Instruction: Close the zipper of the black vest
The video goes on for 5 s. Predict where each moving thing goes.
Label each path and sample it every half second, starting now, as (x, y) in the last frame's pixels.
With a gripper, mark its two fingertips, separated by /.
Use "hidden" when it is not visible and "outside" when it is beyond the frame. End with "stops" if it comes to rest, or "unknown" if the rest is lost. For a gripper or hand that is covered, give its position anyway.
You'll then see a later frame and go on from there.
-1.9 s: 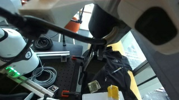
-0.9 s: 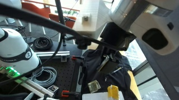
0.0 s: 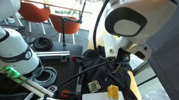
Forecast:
gripper: (113, 71)/(110, 59) (112, 78)/(110, 66) (110, 80)/(107, 69) (109, 82)/(106, 72) (110, 83)/(108, 73) (110, 82)/(108, 72) (109, 83)/(106, 73) (108, 82)/(107, 77) (107, 80)/(107, 79) (107, 80)/(107, 79) (107, 77)/(107, 76)

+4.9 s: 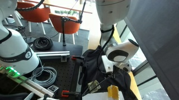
vest zipper pull: (106, 77) (105, 73) (105, 71) (105, 69) (105, 68) (105, 67) (105, 65) (105, 63) (105, 60) (105, 57) (104, 55)
gripper: (107, 77)/(107, 76) (106, 74)/(105, 73) (105, 72)/(105, 71) (106, 70)/(105, 69) (106, 67)/(106, 67) (106, 66)/(106, 66) (106, 66)/(105, 65) (106, 63)/(106, 62) (106, 60)/(106, 59) (106, 57)/(106, 57) (105, 55)/(105, 55)

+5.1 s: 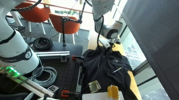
vest zipper pull: (104, 55) (104, 54) (104, 53) (104, 52) (104, 50) (102, 48) (102, 47) (102, 48) (102, 48) hidden hidden
gripper: (105, 55)/(105, 55) (105, 53)/(105, 53) (105, 52)/(105, 52) (105, 51)/(105, 51) (104, 49)/(104, 49) (103, 46)/(103, 46) (103, 46)/(102, 46) (104, 46)/(102, 44) (108, 50)/(103, 45) (108, 57)/(103, 50) (108, 65)/(106, 54)

